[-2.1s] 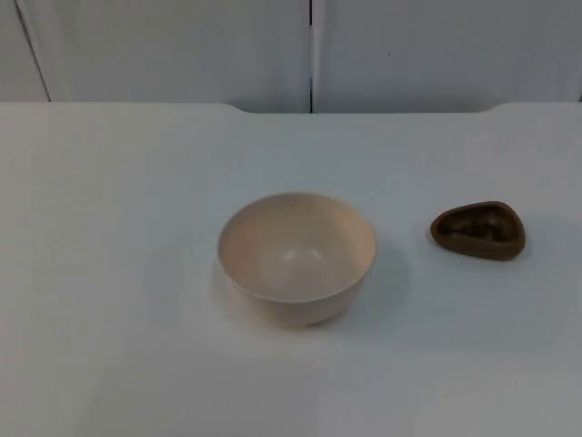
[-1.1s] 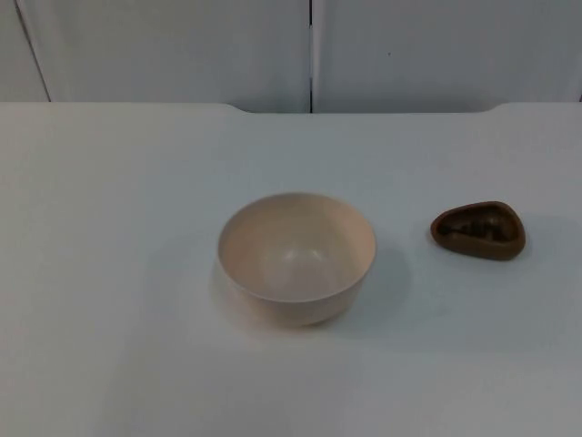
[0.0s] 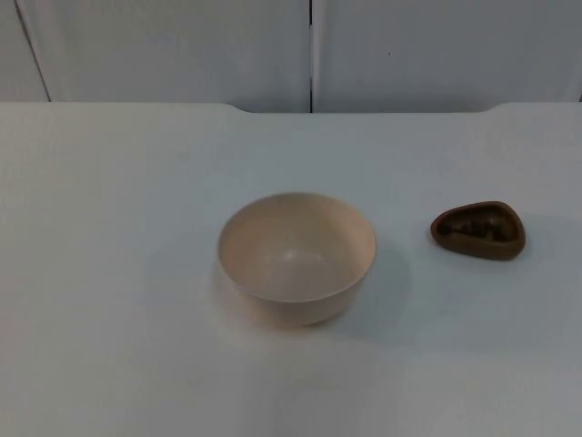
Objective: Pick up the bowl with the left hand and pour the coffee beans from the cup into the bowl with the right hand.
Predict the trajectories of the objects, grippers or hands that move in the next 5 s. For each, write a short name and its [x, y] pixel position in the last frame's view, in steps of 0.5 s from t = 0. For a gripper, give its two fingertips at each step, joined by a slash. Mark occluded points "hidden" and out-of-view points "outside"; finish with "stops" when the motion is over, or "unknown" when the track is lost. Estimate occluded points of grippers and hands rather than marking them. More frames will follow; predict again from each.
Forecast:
robot's left gripper: outside outside outside/[56, 71] [82, 125]/[170, 108] [107, 152]/[196, 135] [119, 222]/[206, 200] [131, 236]/[219, 219] [161, 248]/[246, 232] [171, 251]/[248, 241] [190, 253]/[262, 238] [177, 261]/[250, 247]

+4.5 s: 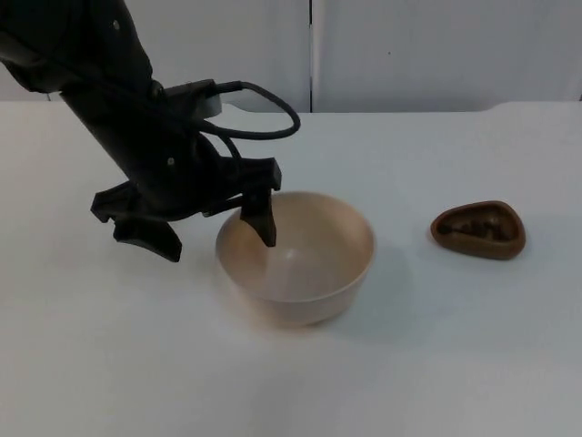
beige bowl: [296, 258] [296, 258] [296, 258] [289, 246] [281, 233] [272, 219] [278, 237] [290, 259] [311, 280] [324, 294] [334, 306]
robot's left gripper: [190, 253]/[262, 238] [177, 261]/[250, 247] [189, 257]/[239, 248] [200, 254]/[229, 249] [214, 244]/[215, 244] [202, 205]/[203, 205] [210, 211]/[211, 211] [204, 216]/[205, 217] [248, 234]/[249, 235] [257, 241]/[258, 241] [260, 265]/[261, 265]

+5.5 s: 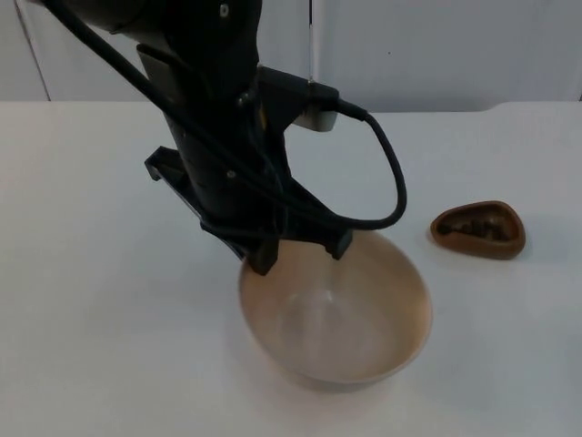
robot's right gripper: outside outside outside outside [555, 151]/outside [514, 176]/outside [500, 197]/[575, 194] [491, 226]/[560, 223] [489, 217]/[549, 215] [487, 231]/[546, 229] [499, 226]/[528, 225]

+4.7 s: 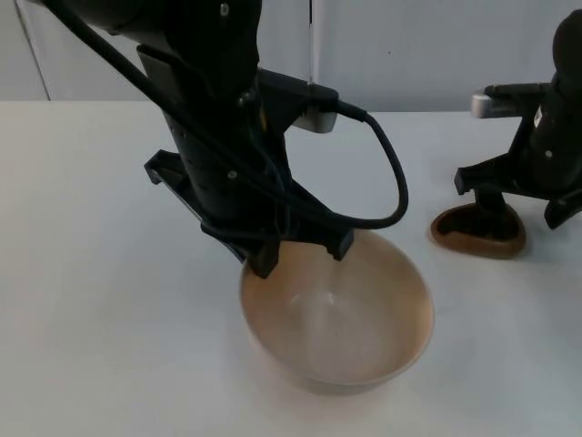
brown oblong cup: [480, 231] [483, 225] [479, 221] [483, 224] [503, 163] [531, 114] [529, 88] [505, 109] [509, 143] [513, 159] [505, 159]
coffee beans: [476, 229] [479, 223] [476, 220] [479, 223] [497, 162] [525, 113] [522, 89] [496, 112] [496, 150] [497, 168] [489, 169]
robot's right gripper: [489, 228]/[540, 226] [506, 221]/[522, 220] [507, 214]/[517, 214] [512, 214]/[522, 214] [532, 149]/[543, 148] [567, 101]/[578, 100] [574, 65]/outside [523, 83]/[534, 79] [552, 114]/[563, 109] [515, 138]/[525, 131] [514, 133]/[524, 124]

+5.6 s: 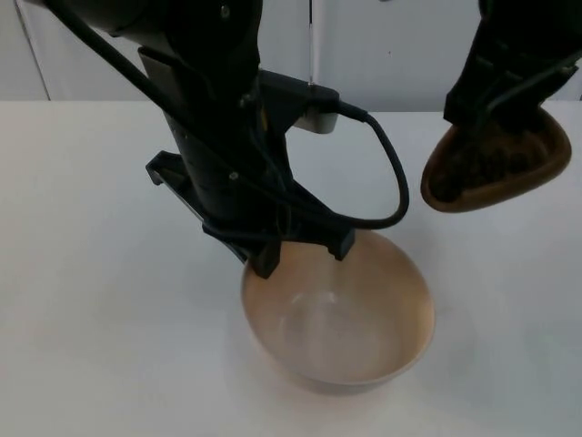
brown oblong cup: [497, 158] [497, 179] [497, 200] [483, 170] [488, 133] [478, 136] [467, 139] [470, 139] [465, 137] [466, 122] [458, 132]
coffee beans: [479, 170] [478, 193] [477, 215] [461, 187] [467, 154] hidden hidden hidden hidden hidden hidden
robot's right gripper: [510, 117]/[520, 107] [512, 155]/[521, 144] [508, 155]/[518, 143] [488, 117]/[497, 103] [492, 81]/[500, 66] [485, 89]/[492, 73] [467, 85]/[474, 68] [465, 89]/[470, 71] [455, 80]/[459, 61] [453, 67]/[455, 48] [435, 87]/[435, 67]

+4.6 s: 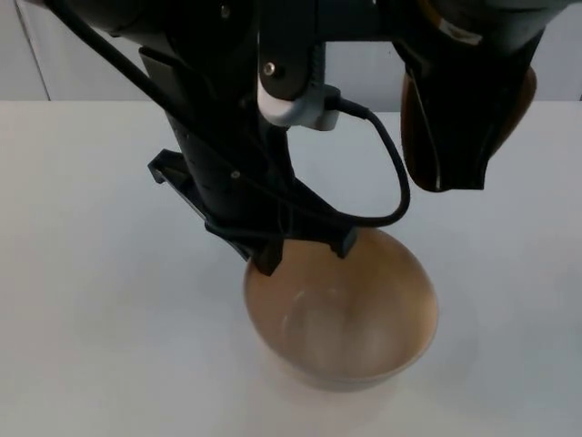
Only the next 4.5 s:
brown oblong cup: [467, 118] [455, 135] [450, 136] [453, 127] [466, 134] [481, 157] [540, 163] [549, 162] [546, 151] [562, 125]
coffee beans: hidden [326, 347] [341, 345] [350, 345] [347, 345] [341, 343] [341, 343] [341, 343] [339, 346] [333, 339]
robot's right gripper: [453, 61]/[455, 42] [436, 92]/[436, 73] [435, 83]/[436, 64] [440, 66]/[441, 46] [450, 74]/[453, 55] [479, 105]/[485, 88] [580, 113]/outside outside [576, 130]/outside outside

